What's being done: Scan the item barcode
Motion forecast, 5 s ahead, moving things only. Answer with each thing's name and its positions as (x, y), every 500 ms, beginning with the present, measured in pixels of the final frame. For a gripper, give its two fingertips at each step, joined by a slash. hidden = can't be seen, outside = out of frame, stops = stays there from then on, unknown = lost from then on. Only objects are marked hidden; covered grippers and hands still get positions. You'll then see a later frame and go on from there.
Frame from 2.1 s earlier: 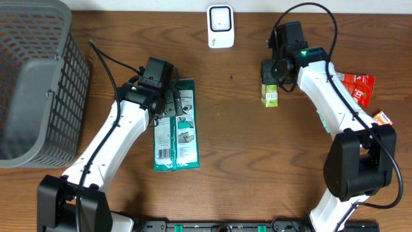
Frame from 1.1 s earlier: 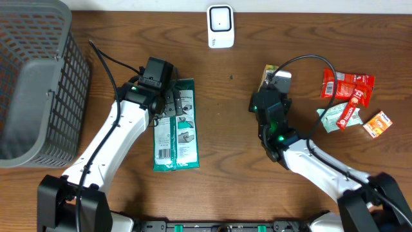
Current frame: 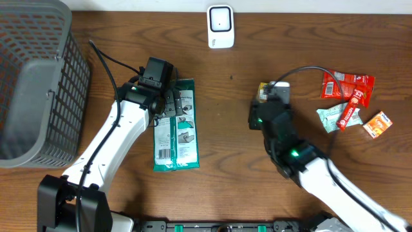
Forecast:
robot's right gripper: (254, 98)/(273, 99) (308, 110)/(308, 110) (275, 118)/(275, 118) (267, 113)/(267, 113) (248, 114)/(248, 114) (239, 115)/(239, 115) (254, 122)/(254, 122) (261, 119)/(261, 119) (260, 115)/(260, 115) (256, 113)/(256, 113) (253, 113)/(253, 113)

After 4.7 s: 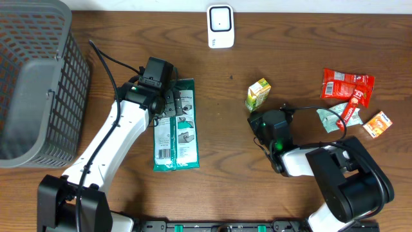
robot's right gripper: (253, 114)/(253, 114) (250, 112)/(250, 112) (244, 104)/(244, 104) (222, 112)/(223, 112) (259, 121)/(280, 107) (287, 121)/(305, 97) (280, 109)/(290, 85) (267, 102)/(278, 79) (263, 105)/(272, 83) (258, 102)/(266, 80) (251, 99)/(257, 85)

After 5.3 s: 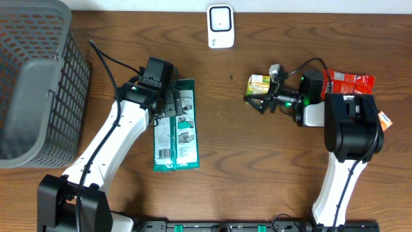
green and yellow juice carton: (258, 89) (249, 83) (249, 85) (248, 85) (248, 84) (248, 84) (247, 84) (249, 80) (254, 73) (262, 73) (261, 90)
robot's right gripper: (243, 98)/(250, 84) (236, 89)/(248, 80) (239, 102)/(253, 90) (242, 99)/(259, 83) (244, 96)/(255, 84) (241, 95)/(252, 82) (242, 93)/(250, 85) (243, 89)/(250, 83) (249, 78)/(253, 75) (264, 61)/(269, 60) (258, 105)/(263, 104)

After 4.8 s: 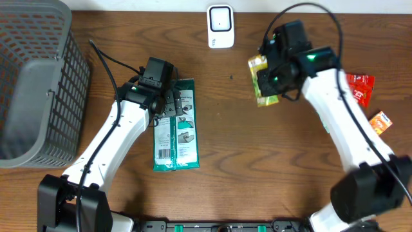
green and yellow juice carton: (263, 81) (259, 103) (258, 104) (258, 104) (257, 104) (257, 103) (265, 117) (271, 128) (269, 127) (263, 104) (249, 43)
robot's right gripper: (262, 87)/(267, 86) (247, 108)/(272, 104) (253, 105)/(269, 102) (254, 108)/(266, 106) (253, 110)/(261, 108) (252, 83)/(258, 82) (254, 84)/(265, 82) (261, 125)/(276, 121) (266, 129)/(274, 126) (257, 108)/(262, 107) (244, 43)/(251, 42)

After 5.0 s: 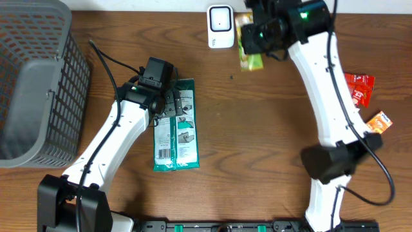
green and yellow juice carton: (249, 43) (224, 23) (225, 14) (225, 18) (271, 39) (299, 88) (300, 88) (300, 88) (322, 91) (342, 91) (342, 91)
large red snack packet: (348, 87) (348, 87) (348, 87) (348, 87) (348, 87) (348, 87) (348, 87) (348, 87) (355, 82) (361, 77) (361, 77)
thin red stick sachet: (350, 110) (350, 110) (350, 110) (350, 110) (350, 110) hidden (350, 110) (350, 110) (357, 115) (365, 119) hidden
pale mint green packet: hidden (339, 117) (339, 117) (339, 117) hidden (339, 117) (339, 117) (339, 117) (346, 121) (351, 123) (351, 123)
robot's right gripper: (244, 43)/(251, 42) (222, 23)/(227, 23) (223, 12)/(228, 12) (222, 14)/(226, 14) (282, 42)/(288, 41) (298, 85)/(319, 85) (284, 62)/(308, 65) (279, 77)/(279, 77) (317, 99)/(317, 99) (328, 107)/(333, 108) (273, 82)/(285, 84)

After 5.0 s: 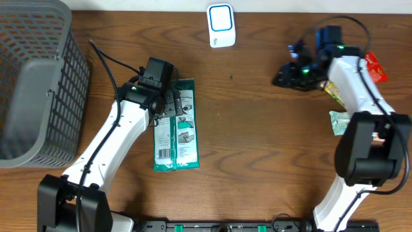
flat green and white 3M package: (176, 125) (176, 125) (176, 125) (178, 124) (179, 124) (178, 123) (179, 122) (198, 115) (208, 101) (206, 74) (210, 46)
robot's left gripper: (143, 110)/(173, 106) (149, 107)/(157, 106) (143, 127)/(144, 127) (152, 132)/(153, 131) (155, 130)/(156, 130) (158, 129)/(159, 129) (160, 128)/(161, 128) (152, 120)/(157, 119) (108, 109)/(132, 99) stops
robot's right gripper: (273, 82)/(285, 84) (217, 109)/(229, 109) (198, 124)/(209, 124) (191, 131)/(201, 131) (187, 131)/(195, 130) (176, 134)/(184, 132) (178, 134)/(180, 134) (200, 135)/(200, 135) (211, 127)/(211, 127) (211, 81)/(211, 81) (218, 30)/(218, 30)

